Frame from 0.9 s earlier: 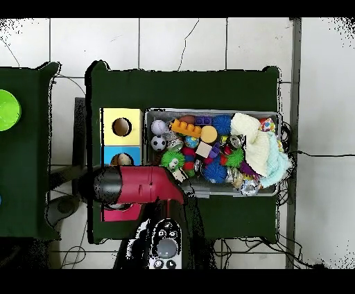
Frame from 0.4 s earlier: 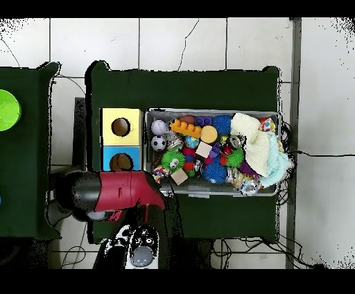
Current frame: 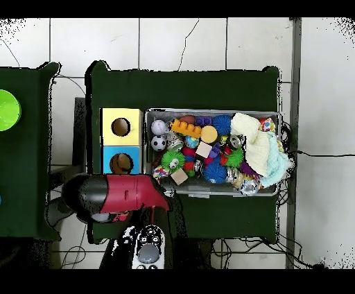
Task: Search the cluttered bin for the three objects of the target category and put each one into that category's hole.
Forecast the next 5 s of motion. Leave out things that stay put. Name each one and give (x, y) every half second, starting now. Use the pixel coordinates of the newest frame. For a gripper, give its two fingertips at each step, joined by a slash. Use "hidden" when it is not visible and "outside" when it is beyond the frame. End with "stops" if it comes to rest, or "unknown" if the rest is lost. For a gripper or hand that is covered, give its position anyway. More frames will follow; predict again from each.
robot gripper: (103, 204)/(119, 204) (113, 200)/(128, 201) (112, 201)/(127, 202) (111, 200)/(127, 201) (112, 198)/(128, 199) (114, 199)/(129, 200) (120, 198)/(135, 201) (118, 200)/(133, 203) (116, 201)/(131, 202) (120, 201)/(135, 202) (121, 201)/(136, 202)

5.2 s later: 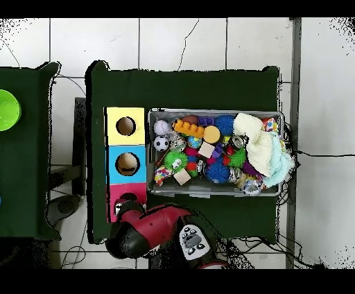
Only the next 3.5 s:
robot gripper: (121, 201)/(136, 202) (118, 200)/(135, 202) (118, 199)/(135, 202) (117, 200)/(135, 202) (117, 199)/(134, 202) (128, 196)/(145, 200) (172, 185)/(188, 191) (195, 179)/(210, 184)

